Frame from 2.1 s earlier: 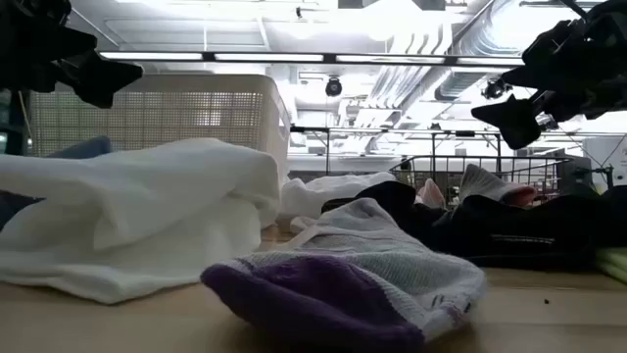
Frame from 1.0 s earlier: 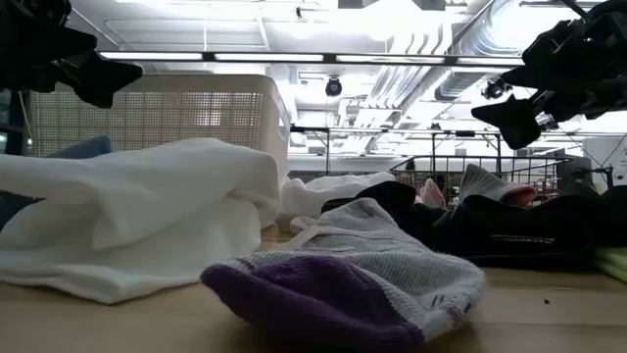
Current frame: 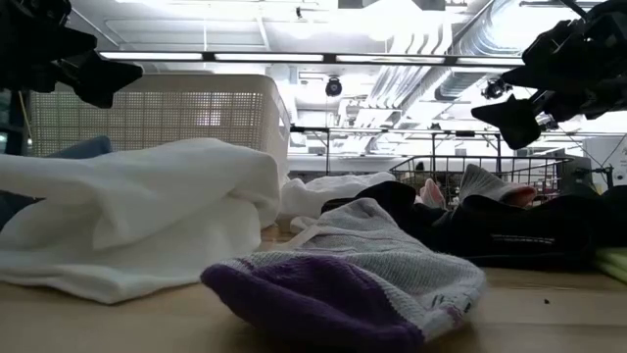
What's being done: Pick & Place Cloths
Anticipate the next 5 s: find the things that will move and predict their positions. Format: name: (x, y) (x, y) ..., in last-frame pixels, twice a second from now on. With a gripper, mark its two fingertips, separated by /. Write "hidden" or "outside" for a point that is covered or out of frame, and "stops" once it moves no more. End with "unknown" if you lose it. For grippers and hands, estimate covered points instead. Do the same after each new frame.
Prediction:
robot's right gripper: (500, 84)/(472, 115) (500, 84)/(472, 116) (499, 82)/(473, 117) (491, 71)/(486, 126) (500, 32)/(499, 90) outside/(527, 58) outside outside outside outside outside

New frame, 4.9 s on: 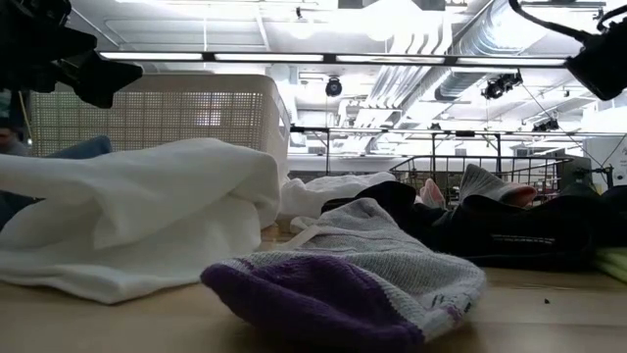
yellow cloth: (615, 264) (615, 264) (621, 263) hidden hidden (601, 89) (553, 31) (554, 18) (536, 12) (494, 5) hidden
robot's left gripper: (136, 62)/(87, 31) (136, 62)/(87, 31) (136, 62)/(87, 31) (136, 62)/(87, 31) (136, 62)/(87, 31) (136, 61)/(87, 32) (135, 63)/(87, 29) (137, 16)/outside outside outside outside

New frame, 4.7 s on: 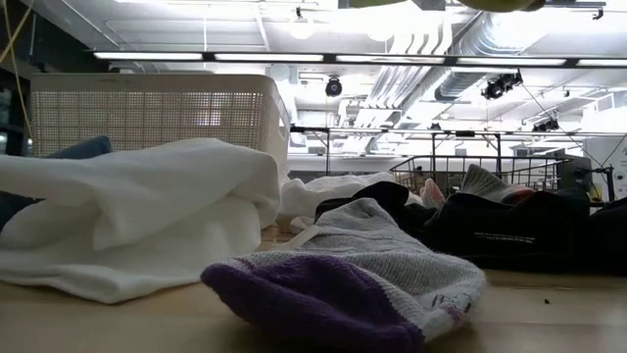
yellow cloth: (475, 2) hidden hidden (366, 5) (356, 9) (339, 10) (323, 8) (322, 5) (324, 4) (315, 5) (269, 11)

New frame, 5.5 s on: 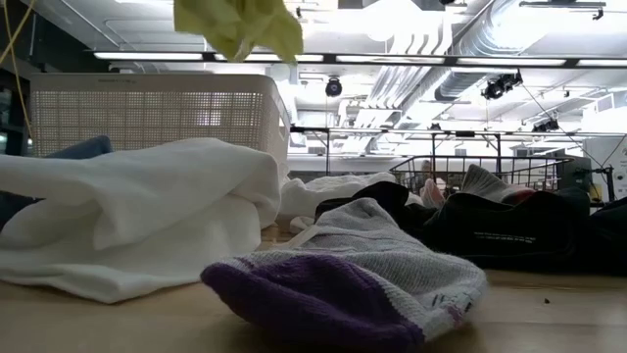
yellow cloth: (239, 22) (198, 65) (170, 89) hidden hidden hidden hidden hidden hidden hidden hidden
robot's left gripper: outside (199, 54)/(204, 54) (173, 98)/(180, 98) (171, 132)/(178, 132) (179, 150)/(187, 151) (177, 149)/(197, 149) (193, 101)/(214, 92) (221, 50)/(236, 30) (226, 19)/outside stops
robot's right gripper: outside outside outside outside outside outside outside (355, 3)/(357, 23) (348, 88)/(355, 96) (340, 146)/(363, 156) (326, 154)/(356, 165)

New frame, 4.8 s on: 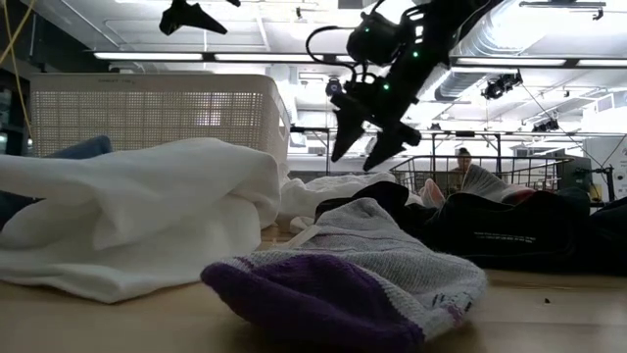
white lace-trimmed garment: (343, 199) (343, 199) (341, 202) (343, 202) (349, 199) (367, 186) (372, 146) (351, 94) (355, 54) (347, 26) (370, 22)
black garment: (486, 229) (486, 229) (486, 229) (490, 230) (494, 231) (505, 233) stops
grey and pink sock: (482, 191) (482, 191) (482, 191) (487, 191) (497, 192) (529, 194) (549, 197) stops
robot's left gripper: (226, 20)/outside (226, 20)/outside (223, 23)/outside (223, 24)/outside (223, 24)/outside (223, 24)/outside (223, 24)/outside (229, 19)/outside (252, 11)/outside (282, 24)/outside (325, 0)/outside
robot's right gripper: (334, 157)/(363, 167) (320, 174)/(348, 179) (322, 226)/(345, 221) (337, 243)/(350, 241) (348, 243)/(352, 243) (367, 196)/(370, 198) (368, 99)/(371, 102) outside/(376, 0) outside outside outside

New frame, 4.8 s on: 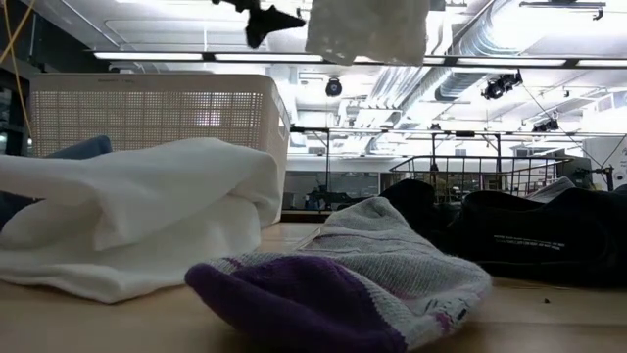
white lace-trimmed garment: (367, 22) (373, 22) (366, 27) (350, 37) (338, 46) (344, 51) (353, 52) (355, 53) (351, 52) (336, 51) (319, 47)
robot's left gripper: (306, 10)/outside outside outside outside outside outside outside outside outside outside outside

